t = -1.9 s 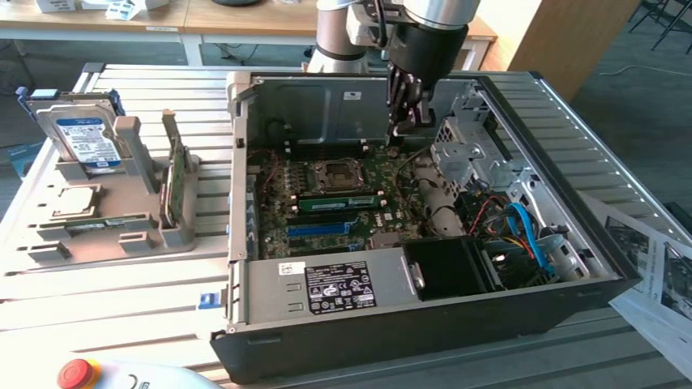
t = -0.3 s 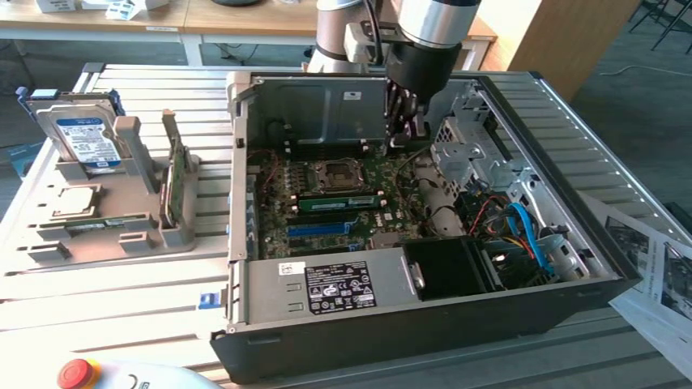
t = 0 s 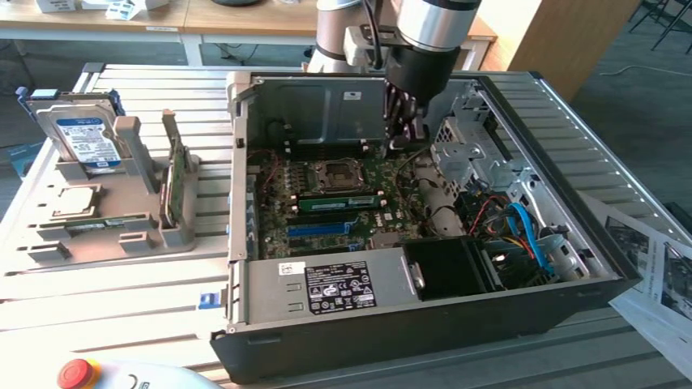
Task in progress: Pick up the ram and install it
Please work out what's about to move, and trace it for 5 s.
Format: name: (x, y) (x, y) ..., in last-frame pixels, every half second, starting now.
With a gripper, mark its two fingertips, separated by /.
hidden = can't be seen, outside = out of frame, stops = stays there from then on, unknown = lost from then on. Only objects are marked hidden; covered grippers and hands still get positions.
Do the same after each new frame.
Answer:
gripper: (388, 157)/(388, 157) (387, 160)/(388, 160) (387, 163)/(387, 164) (386, 166)/(386, 167) (385, 169)/(385, 169) (384, 172)/(384, 172) (383, 175)/(384, 175) (382, 181)/(382, 182) (381, 184)/(381, 184) (380, 187)/(380, 187) (379, 189)/(379, 190)

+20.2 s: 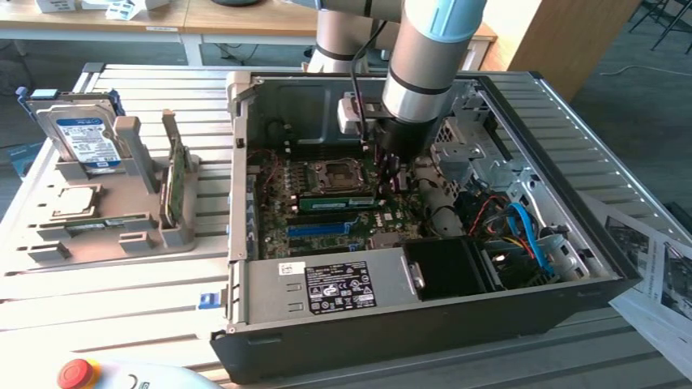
gripper: (378, 198)/(378, 199) (379, 196)/(379, 196) (380, 192)/(380, 192) (381, 190)/(381, 190) (380, 190)/(380, 190) (376, 190)/(376, 190) (370, 190)/(370, 190) (365, 190)/(365, 190) (361, 191)/(362, 191) (358, 191)/(358, 192) (353, 192)/(353, 192)

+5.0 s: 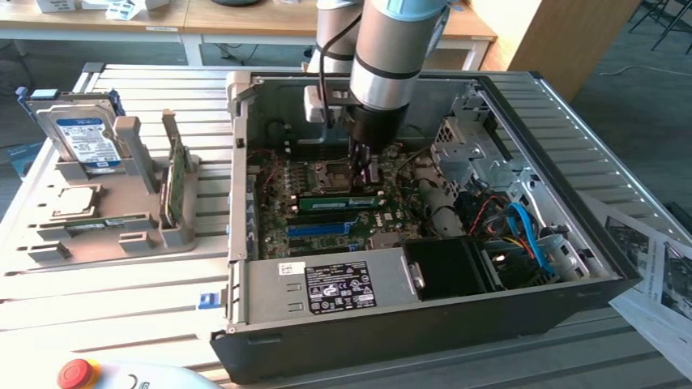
gripper: (353, 192)/(353, 192) (348, 192)/(348, 193) (342, 193)/(342, 193) (340, 193)/(340, 193) stops

